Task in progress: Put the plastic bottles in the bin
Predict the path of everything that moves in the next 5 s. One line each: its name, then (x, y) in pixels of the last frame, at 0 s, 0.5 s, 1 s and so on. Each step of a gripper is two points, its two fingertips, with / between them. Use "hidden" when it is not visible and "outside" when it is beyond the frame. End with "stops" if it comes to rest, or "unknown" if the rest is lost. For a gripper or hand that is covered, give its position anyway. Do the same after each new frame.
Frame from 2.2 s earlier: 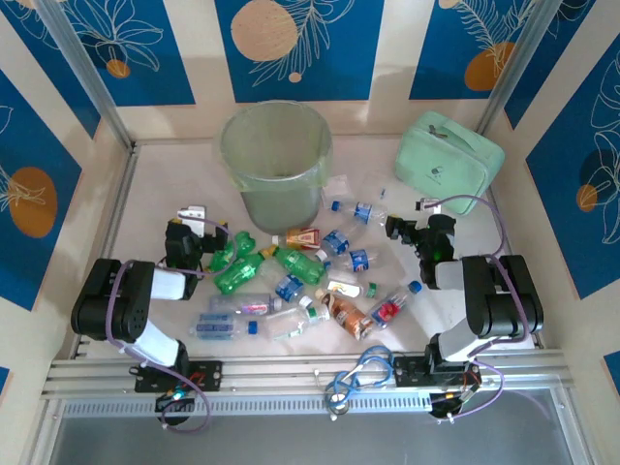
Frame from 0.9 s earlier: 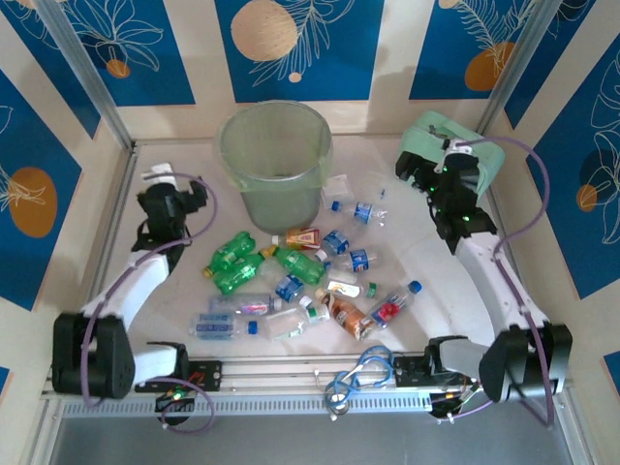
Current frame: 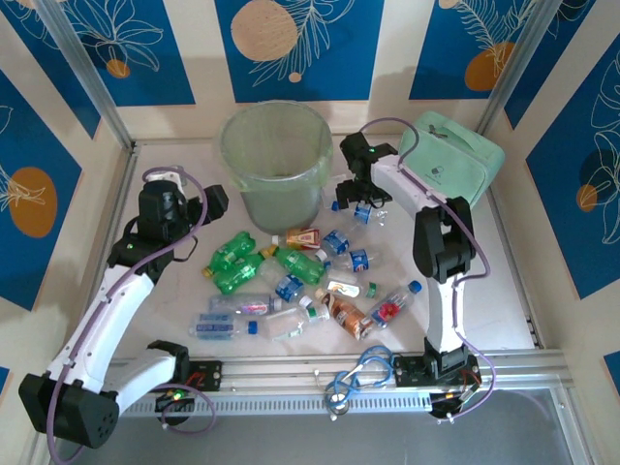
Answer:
blue-label bottle with blue cap: (360, 211) (361, 212) (367, 217) (372, 219) (372, 209) (373, 186) (360, 170) (350, 162) (342, 156) (334, 149) (331, 151)
robot's left gripper: (187, 204)/(219, 192) (189, 206)/(221, 195) (189, 208)/(221, 196) (190, 208)/(221, 196) (193, 206)/(224, 193) (253, 175)/(275, 176) (329, 203)/(347, 217) (334, 186)/(349, 197) (331, 169)/(337, 167) (339, 169)/(341, 167) (339, 172)/(342, 170)
robot's right gripper: (349, 205)/(379, 199) (345, 208)/(375, 200) (346, 213)/(374, 205) (363, 218)/(386, 215) (365, 210)/(382, 208) (363, 181)/(381, 183) (357, 161)/(370, 171) (348, 142)/(352, 156) (342, 135)/(342, 149) (333, 136)/(333, 152) (335, 134)/(337, 160)

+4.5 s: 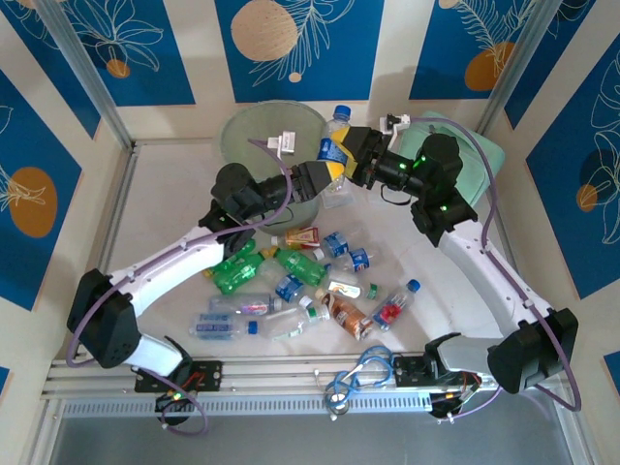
blue-label bottle with blue cap: (334, 149) (331, 151) (304, 140) (271, 124) hidden hidden hidden hidden hidden hidden hidden
clear bottle with red and blue label: (394, 305) (394, 305) (394, 305) (394, 305) (394, 305) (394, 305) (394, 305) (394, 305) (396, 302) (390, 258) (376, 216)
robot's left gripper: (339, 169)/(341, 167) (339, 172)/(342, 170) (286, 119)/(300, 115) (264, 154)/(287, 147) (259, 142)/(286, 134) (252, 147)/(272, 142) (264, 165)/(278, 161) (264, 166)/(279, 161) (264, 167)/(280, 162) (273, 162)/(289, 159) (330, 183)/(337, 183)
robot's right gripper: (333, 136)/(333, 152) (335, 135)/(338, 160) (390, 159)/(410, 190) (409, 217)/(433, 248) (409, 255)/(435, 282) (393, 289)/(420, 309) (396, 288)/(419, 307) (400, 288)/(418, 304) (410, 287)/(424, 300) (411, 238)/(422, 251) (385, 163)/(391, 173)

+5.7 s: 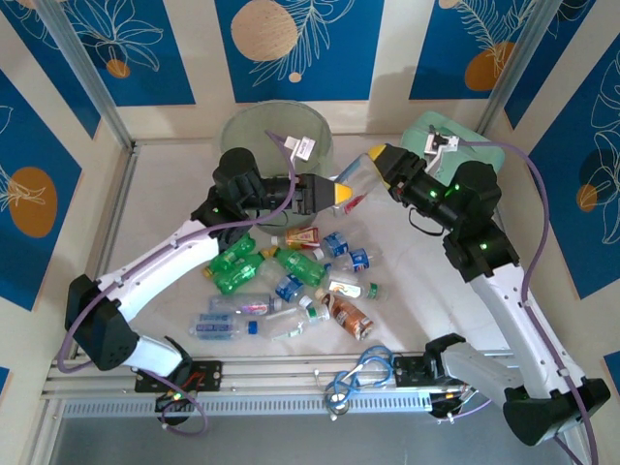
clear bottle with red and blue label: (357, 182) (359, 181) (357, 178) (297, 109) (283, 129) hidden hidden hidden hidden hidden hidden
clear Pepsi bottle: (355, 261) (355, 261) (355, 261) (355, 261) (355, 261) (355, 261) (355, 261) (356, 259) (359, 256) (361, 254) (367, 234)
robot's left gripper: (350, 191)/(351, 193) (350, 192)/(350, 193) (347, 185)/(348, 186) (284, 112)/(295, 112) (273, 145)/(291, 143) (254, 144)/(283, 143) (250, 169)/(274, 172) (259, 177)/(278, 181) (261, 181)/(279, 184) stops
robot's right gripper: (372, 151)/(376, 161) (376, 150)/(380, 160) (380, 149)/(391, 172) (411, 169)/(425, 198) (383, 231)/(406, 255) (372, 243)/(394, 261) (367, 243)/(387, 262) (368, 246)/(385, 266) (369, 250)/(382, 269) (372, 249)/(383, 266) (391, 227)/(403, 245)

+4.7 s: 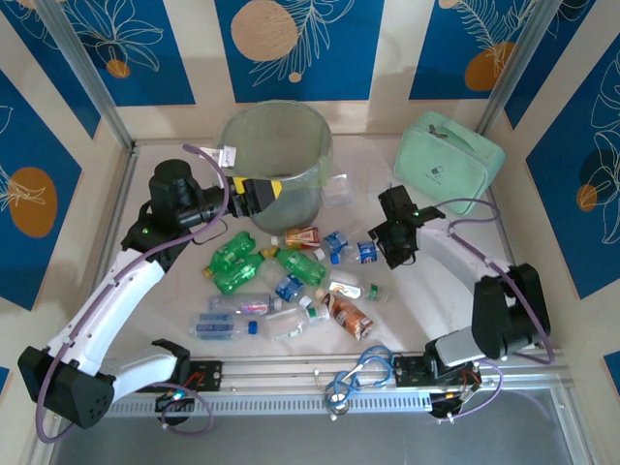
clear Pepsi bottle: (362, 253) (370, 221) (357, 193) (351, 186) (341, 177) (329, 165) (306, 148) (273, 129) (268, 131) hidden hidden
robot's left gripper: (262, 183)/(280, 185) (276, 183)/(290, 184) (319, 205)/(328, 206) (327, 208)/(331, 209) (327, 208)/(330, 209) (320, 207)/(324, 209) (277, 160)/(286, 164) (257, 154)/(267, 156) (245, 150)/(270, 153) (237, 151)/(272, 156) (253, 180)/(280, 184)
robot's right gripper: (379, 241)/(390, 259) (390, 207)/(402, 224) (372, 169)/(382, 182) (364, 163)/(374, 175) (363, 162)/(374, 175) (370, 163)/(390, 184) (389, 199)/(411, 224) (376, 211)/(399, 236) (367, 220)/(391, 242) (355, 227)/(379, 250) (348, 227)/(368, 249)

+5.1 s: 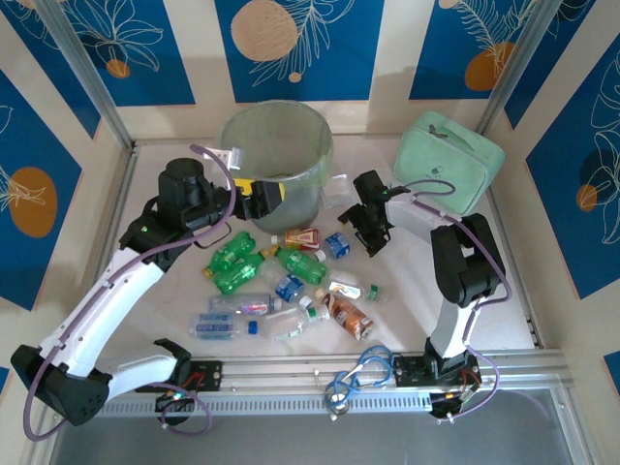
blue-label bottle with white cap: (342, 242) (345, 243) (358, 230) (382, 208) (373, 199) (363, 199) (361, 198) (352, 195) (315, 156) (286, 126) (278, 136)
robot's left gripper: (255, 183)/(281, 186) (261, 187)/(284, 188) (260, 184)/(286, 186) (308, 200)/(321, 203) (332, 214)/(339, 218) (343, 223)/(349, 226) (345, 226)/(349, 228) (335, 225)/(339, 227) (298, 192)/(306, 197) (270, 152)/(281, 155) (250, 154)/(260, 156)
robot's right gripper: (348, 227)/(367, 248) (350, 232)/(364, 247) (365, 214)/(377, 231) (392, 183)/(401, 198) (382, 170)/(388, 184) (371, 171)/(377, 184) (369, 170)/(375, 184) (371, 170)/(383, 192) (416, 189)/(432, 217) (408, 210)/(425, 237) (405, 213)/(422, 240)

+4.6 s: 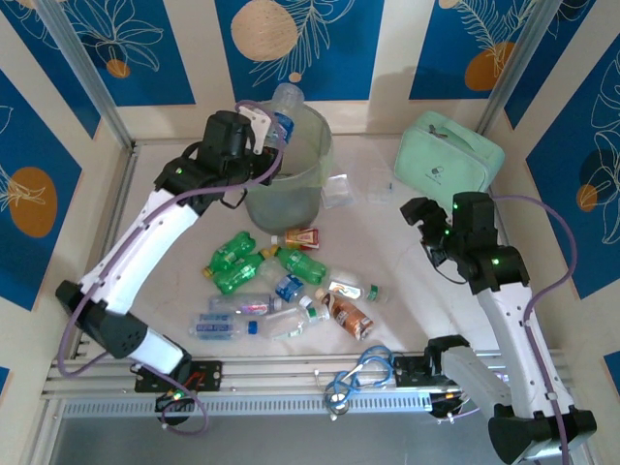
blue-label bottle with white cap: (281, 120) (277, 139) (274, 159) (270, 178) (269, 177) (269, 177) (269, 177) (269, 177) hidden (269, 177) (269, 177)
clear bottle with white label and green band: (355, 287) (355, 287) (355, 287) (355, 287) (355, 287) (355, 287) (359, 288) (363, 274) (367, 207) (362, 176) (360, 176)
robot's left gripper: (266, 152)/(276, 155) (250, 154)/(260, 156) (243, 152)/(270, 155) (246, 167)/(268, 168) (259, 179)/(276, 180) (262, 181)/(278, 182) (263, 185)/(279, 186) (264, 185)/(280, 186) (286, 171)/(297, 168) (336, 194)/(334, 190) (347, 197)/(341, 194)
robot's right gripper: (407, 211)/(424, 238) (404, 215)/(421, 242) (398, 220)/(415, 246) (376, 270)/(393, 297) (373, 274)/(385, 302) (373, 274)/(382, 301) (371, 280)/(377, 297) (378, 268)/(382, 282) (382, 169)/(387, 181) (370, 142)/(376, 151) (367, 140)/(373, 148)

